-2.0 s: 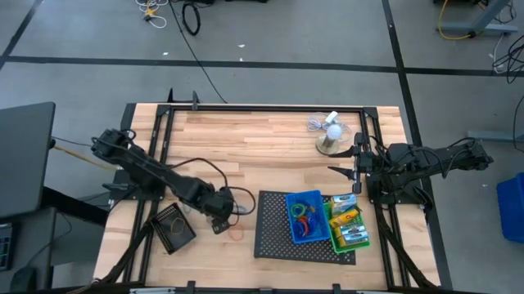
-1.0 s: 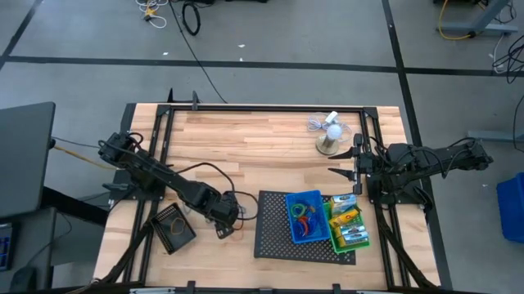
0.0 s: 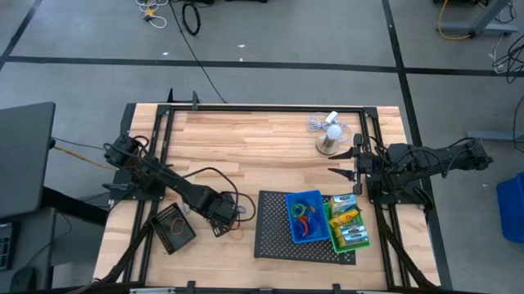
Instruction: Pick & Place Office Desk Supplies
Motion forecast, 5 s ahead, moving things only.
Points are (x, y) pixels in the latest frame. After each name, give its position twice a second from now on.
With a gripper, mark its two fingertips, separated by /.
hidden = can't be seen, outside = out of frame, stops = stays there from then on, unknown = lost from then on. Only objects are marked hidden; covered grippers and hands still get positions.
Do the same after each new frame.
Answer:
robot's left gripper: (216, 212)/(220, 219) (219, 217)/(221, 223) (219, 211)/(222, 217) (221, 214)/(223, 220) (220, 214)/(222, 220) (222, 215)/(222, 215) (202, 213)/(202, 213) (180, 235)/(180, 235) (185, 237)/(186, 240) (184, 232)/(189, 247) (175, 224)/(179, 237)

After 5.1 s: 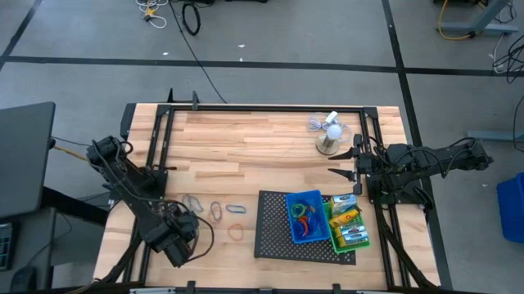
black mesh tray: (173, 229) (173, 229) (174, 229) (175, 229) (187, 226) (199, 226) (208, 227) (206, 245) stops
red-orange rubber band: (236, 232) (236, 232) (236, 232) (236, 232) (236, 232) (236, 232) (236, 232) (233, 245) stops
robot's left gripper: (179, 224)/(182, 234) (186, 216)/(186, 231) (190, 217)/(187, 231) (190, 217)/(187, 230) (202, 214)/(200, 220) (220, 207)/(220, 217) (230, 216)/(229, 226) (228, 235)/(228, 245) (233, 212)/(235, 222) (234, 207)/(235, 216) (235, 207)/(236, 215)

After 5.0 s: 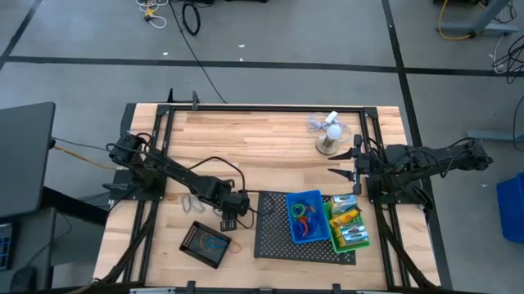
orange rubber band: (220, 209) hidden hidden (220, 209) (220, 209) hidden hidden hidden hidden (209, 235) (209, 235)
robot's left gripper: (235, 207)/(236, 215) (237, 212)/(237, 212) (236, 203)/(236, 213) (236, 204)/(235, 211) (235, 205)/(235, 206) (222, 204)/(222, 204) (204, 235)/(204, 235) (206, 228)/(206, 237) (213, 219)/(214, 234) (222, 200)/(223, 213) (221, 200)/(221, 210)

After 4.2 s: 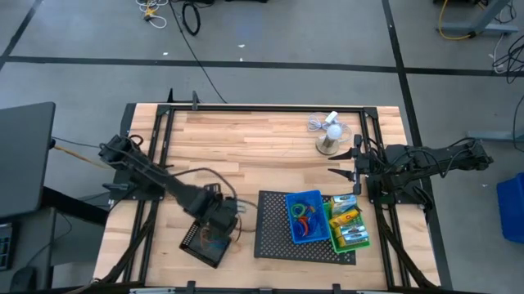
robot's left gripper: (222, 206)/(223, 220) (221, 200)/(222, 212) (221, 205)/(221, 210) (224, 203)/(224, 203) (222, 209)/(222, 209) (234, 208)/(235, 212) (242, 209)/(241, 222) (242, 208)/(242, 216) (239, 204)/(239, 204) (228, 203)/(228, 203) (208, 237)/(208, 237)

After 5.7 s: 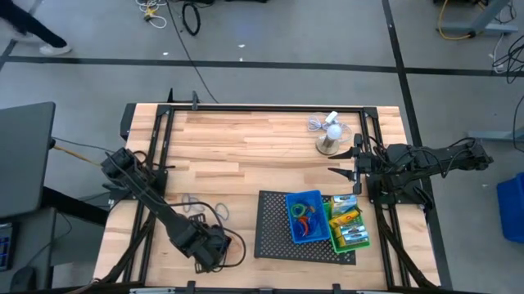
grey-blue rubber band: (222, 212) (222, 212) hidden hidden hidden hidden hidden hidden hidden hidden (210, 238)
robot's left gripper: (205, 239)/(208, 253) (208, 243)/(210, 258) (223, 209)/(225, 223) (224, 201)/(227, 214) (220, 202)/(223, 213) (222, 206)/(222, 206) (220, 198)/(220, 198) (203, 221)/(203, 221) (206, 227)/(206, 231) (199, 214)/(204, 227) (202, 200)/(207, 212)

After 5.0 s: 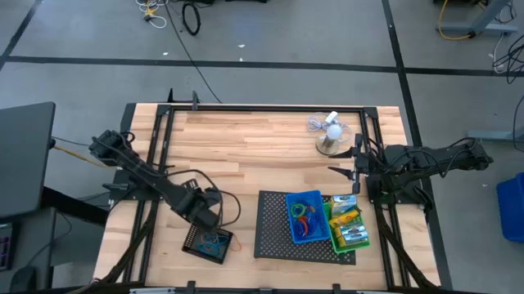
robot's left gripper: (202, 200)/(207, 212) (196, 197)/(200, 206) (197, 203)/(198, 206) (202, 202)/(202, 202) (192, 198)/(194, 204) (195, 190)/(198, 200) (191, 196)/(195, 205) (195, 198)/(195, 199) (200, 194)/(200, 195) (199, 222)/(199, 222) (202, 232)/(203, 235)

